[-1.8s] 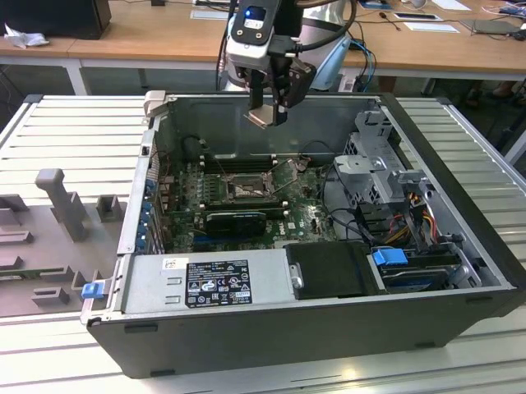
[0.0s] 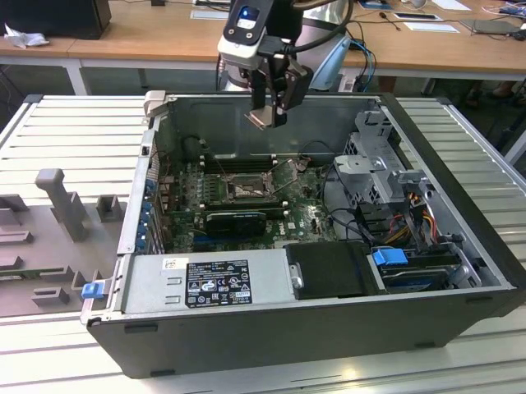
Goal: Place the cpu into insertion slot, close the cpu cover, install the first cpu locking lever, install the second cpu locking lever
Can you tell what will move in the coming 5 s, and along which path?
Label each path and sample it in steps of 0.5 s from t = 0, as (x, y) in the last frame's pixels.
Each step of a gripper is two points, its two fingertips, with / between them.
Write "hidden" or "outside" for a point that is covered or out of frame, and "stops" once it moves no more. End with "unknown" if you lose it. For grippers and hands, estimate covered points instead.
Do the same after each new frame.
silver CPU chip: (262, 117) (262, 119) (261, 120) (260, 123) (258, 128) (256, 133) (253, 138) (252, 142) (252, 144) (252, 149) (251, 154)
gripper: (277, 126)/(260, 112) (277, 127)/(262, 112) (274, 129)/(260, 114) (273, 132)/(262, 116) (271, 138)/(263, 121) (269, 145)/(263, 128) (257, 149)/(253, 132) (257, 152)/(253, 135) (257, 155)/(254, 138) (257, 160)/(253, 143) (256, 165)/(253, 148)

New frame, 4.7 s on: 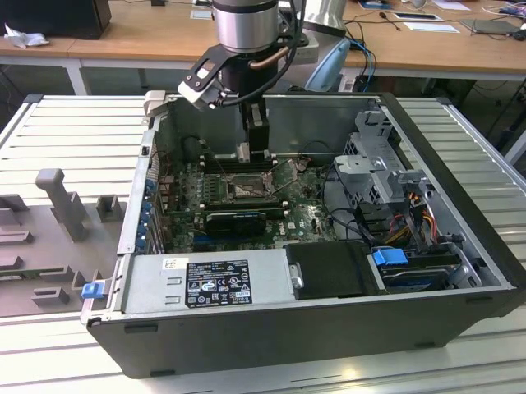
silver CPU chip: (251, 152) (251, 155) (251, 158) (251, 162) (250, 165) (250, 169) (250, 172) (249, 176) (248, 179) (248, 182) (248, 184)
gripper: (257, 163)/(253, 146) (256, 166)/(253, 149) (255, 170)/(252, 153) (255, 173)/(252, 156) (254, 177)/(251, 160) (254, 180)/(251, 164) (253, 185)/(251, 168) (252, 189)/(250, 172) (251, 191)/(249, 174) (250, 193)/(248, 176) (249, 195)/(248, 179)

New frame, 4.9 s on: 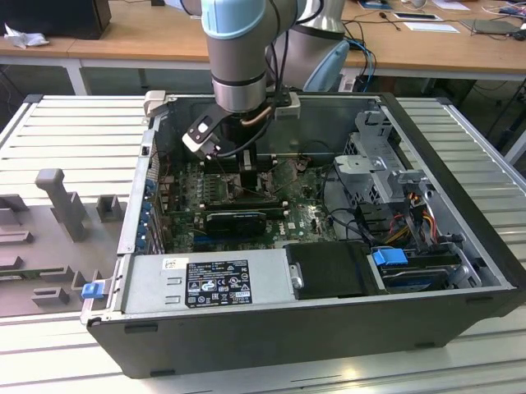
gripper: (250, 194)/(248, 178) (249, 195)/(248, 179) (249, 196)/(248, 180) (249, 197)/(248, 181) (249, 197)/(248, 181) (250, 198)/(248, 179) (250, 197)/(248, 178) (250, 194)/(248, 175) (249, 189)/(248, 179) (249, 183)/(249, 183) (249, 182)/(249, 181)

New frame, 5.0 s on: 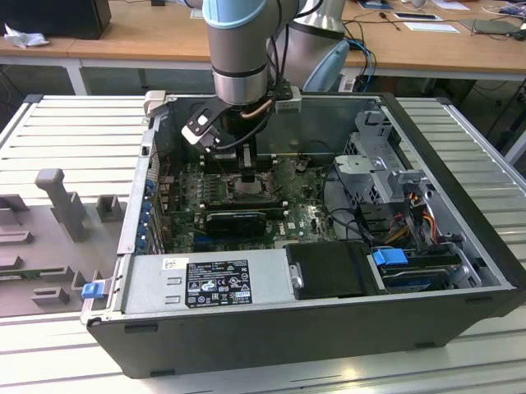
gripper: (249, 182)/(249, 181) (249, 180)/(249, 180) (253, 180)/(253, 180) (257, 179)/(257, 178) (258, 167)/(258, 167) (260, 163)/(260, 163) (267, 163)/(267, 163) (278, 163)/(278, 163) (284, 163)/(284, 163) (289, 163)/(289, 163) (293, 164)/(293, 164)

